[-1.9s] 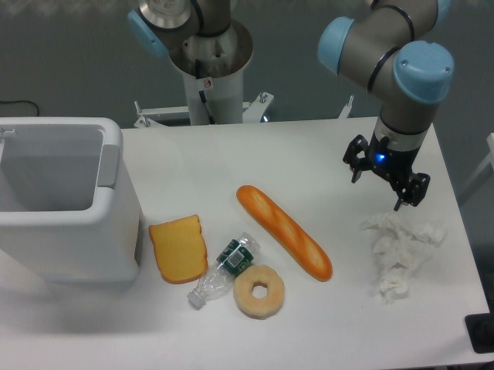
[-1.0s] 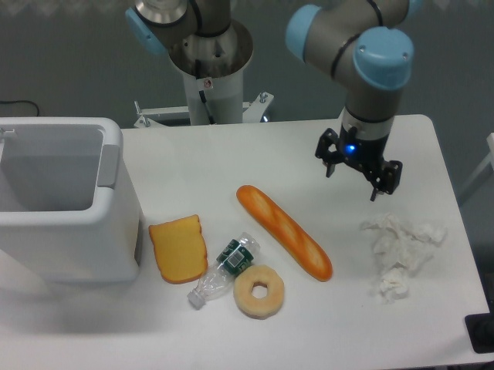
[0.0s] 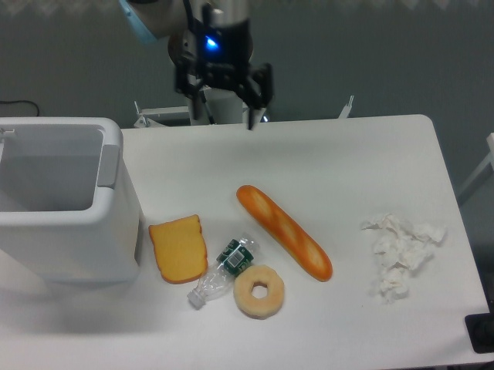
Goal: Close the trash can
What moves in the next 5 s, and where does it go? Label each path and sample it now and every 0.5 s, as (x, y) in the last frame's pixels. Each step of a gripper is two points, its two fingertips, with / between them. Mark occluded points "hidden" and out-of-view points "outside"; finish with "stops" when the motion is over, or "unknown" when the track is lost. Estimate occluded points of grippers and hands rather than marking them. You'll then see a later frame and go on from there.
gripper: (248, 124)/(198, 115) (167, 106)/(113, 94) (97, 88)/(44, 69) (46, 83)/outside (8, 88)/outside outside outside outside outside (18, 112)/outside (41, 117)/outside

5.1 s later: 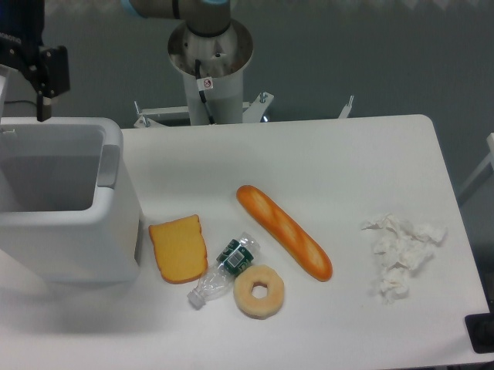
white trash can lid: (2, 94) (14, 129) (26, 152) (34, 159) (40, 163) (44, 164) (46, 166) stops
gripper: (42, 119)/outside (65, 131)/(10, 114) (91, 139)/(35, 124) (108, 151)/(51, 137) (124, 163)/(68, 152) (135, 172)/(79, 161) (137, 177)/(82, 166) (141, 181)/(86, 170) (144, 184)/(89, 174) (144, 179)/(88, 170) (268, 174)/(212, 174)

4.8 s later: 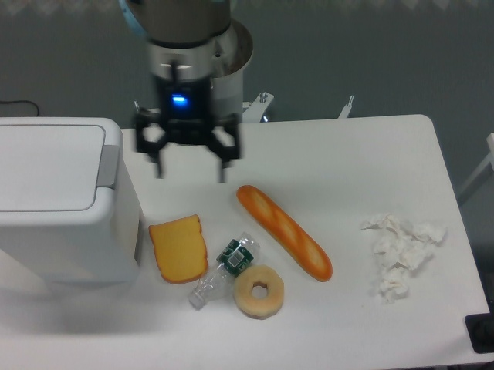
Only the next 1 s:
gripper: (209, 178)/(152, 173) (344, 177)/(291, 176) (397, 202)/(349, 190)

